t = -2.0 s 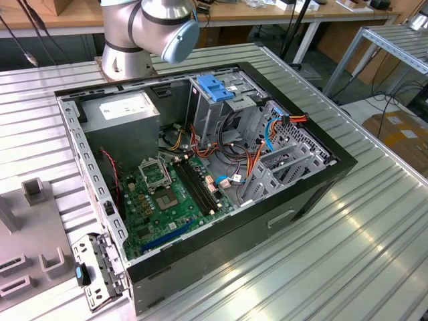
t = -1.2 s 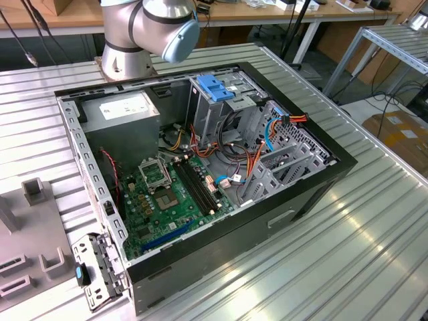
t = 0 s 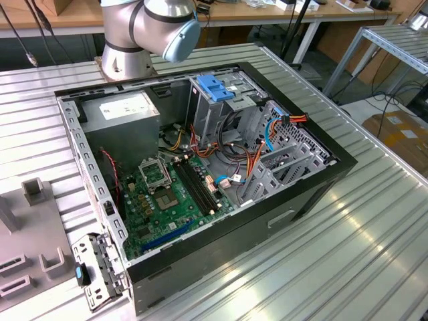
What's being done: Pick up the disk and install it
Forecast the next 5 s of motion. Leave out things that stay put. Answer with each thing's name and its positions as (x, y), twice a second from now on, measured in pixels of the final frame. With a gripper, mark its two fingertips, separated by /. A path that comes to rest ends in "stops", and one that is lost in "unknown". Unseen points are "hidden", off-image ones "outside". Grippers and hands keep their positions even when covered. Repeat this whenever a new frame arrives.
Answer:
hard drive in blue caddy: hidden hidden (4, 86) (9, 75) (14, 64) (20, 54) (30, 50) (38, 49) (48, 49) (61, 47) (77, 46)
gripper: outside outside outside outside outside outside outside outside (5, 9)/(9, 22) (25, 9)/(30, 20) (46, 8)/(51, 19)

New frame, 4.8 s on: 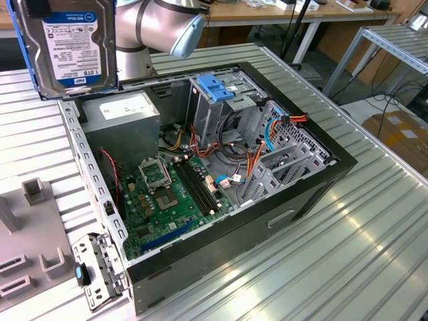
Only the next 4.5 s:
hard drive in blue caddy: (69, 46) (90, 45) (112, 43) (133, 42) (144, 41) (153, 41) (155, 42) stops
gripper: (36, 8)/(42, 19) (58, 7)/(64, 18) (76, 6)/(82, 17) (105, 5)/(112, 15) (124, 6)/(132, 16) (132, 8)/(140, 18) (134, 8)/(143, 18) stops

